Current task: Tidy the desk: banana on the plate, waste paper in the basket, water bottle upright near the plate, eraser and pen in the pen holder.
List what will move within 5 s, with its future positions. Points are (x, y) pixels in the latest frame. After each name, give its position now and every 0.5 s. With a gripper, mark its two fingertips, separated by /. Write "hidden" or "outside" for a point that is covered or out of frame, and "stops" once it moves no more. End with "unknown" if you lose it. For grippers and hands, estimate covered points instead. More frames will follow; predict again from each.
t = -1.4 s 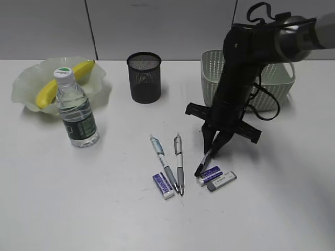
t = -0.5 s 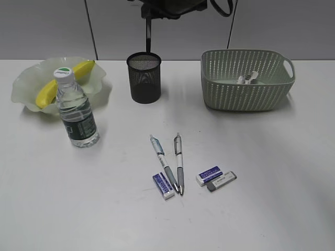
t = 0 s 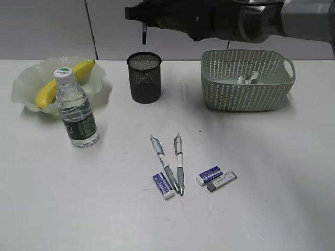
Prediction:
black pen: (144, 22) (142, 40) (140, 59) (138, 74) (138, 74) (138, 74) (138, 74) (138, 74) (138, 74) hidden hidden
robot's left gripper: outside outside outside outside outside outside outside outside (115, 118)/(136, 111) (154, 139)/(174, 132) (150, 148)/(169, 144)
robot's right gripper: (143, 11)/(147, 10) (144, 39)/(147, 38) (138, 39)/(157, 33) (172, 32)/(194, 23) (234, 41)/(262, 30) (334, 143)/outside outside outside stops

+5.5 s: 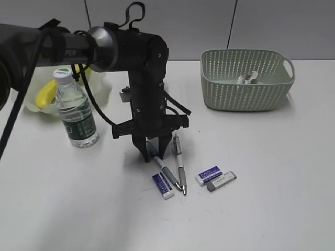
light blue and grey pen: (163, 166) (166, 134) (168, 55) (150, 26) (147, 43) (145, 55) (144, 63) (143, 70) stops
purple and white eraser: (163, 186) (151, 189) stops
robot's left gripper: (150, 158)/(162, 156) (164, 135)/(169, 134) (161, 32)/(167, 31) (143, 3)/(148, 3) (143, 31)/(148, 31) (141, 37)/(145, 37) (131, 46)/(149, 46) (125, 28)/(147, 30) outside outside outside

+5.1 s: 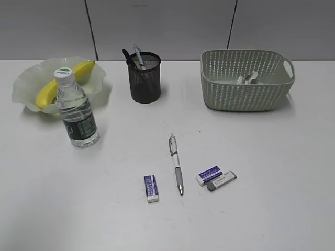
white and grey pen: (176, 164) (176, 164) (176, 164) (176, 164) (176, 164) (176, 164) (176, 164) (165, 136) (144, 67) (138, 30) (145, 46)
robot's right gripper: outside outside outside (218, 80)/(239, 68) (171, 118)/(191, 111) (164, 152)/(183, 146) (171, 160)/(176, 158) (162, 140)/(167, 139) (137, 51)/(142, 49) (126, 12)/(130, 9) (140, 36)/(144, 34)

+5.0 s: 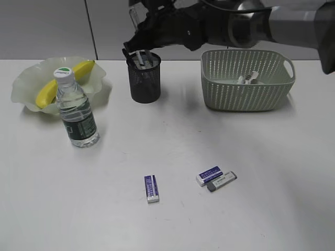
white and grey pen: (145, 46) (146, 68) stops
robot's left gripper: outside outside outside outside outside outside outside (52, 143)/(74, 144) (137, 161)/(158, 155) (139, 177)/(160, 173) (139, 190)/(159, 187)
robot's right gripper: (140, 36)/(144, 34) (134, 42)/(149, 35) (156, 44)/(173, 36) (203, 26)/(226, 17) (304, 18)/(331, 8) outside stops

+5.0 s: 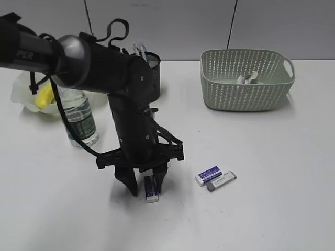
purple and white eraser: (151, 189) (146, 184) (145, 141) (144, 98) (143, 54) (143, 56) hidden hidden hidden hidden hidden
robot's left gripper: (138, 191)/(159, 188) (143, 185)/(152, 184) (147, 100)/(156, 100) (138, 41)/(146, 39) (141, 50)/(148, 48) (137, 50)/(153, 48) (110, 25)/(131, 23) (47, 1)/(74, 4) outside outside outside

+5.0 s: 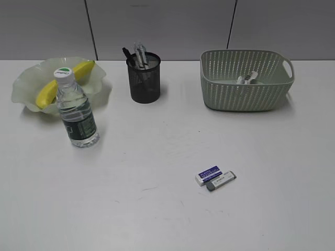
grey and white eraser: (221, 181) (221, 181) (221, 181) (221, 181) (221, 181) (221, 181) (221, 181) (221, 181) (221, 181) (229, 178) (237, 174)
robot's right gripper: outside (296, 146)/(322, 136) (227, 150)/(255, 153) (212, 156)/(240, 168) (222, 155)/(251, 159) (222, 164)/(254, 153) (216, 180)/(244, 165) (210, 183)/(236, 168) (206, 187)/(233, 174) (208, 185)/(232, 173) (220, 143)/(227, 140)

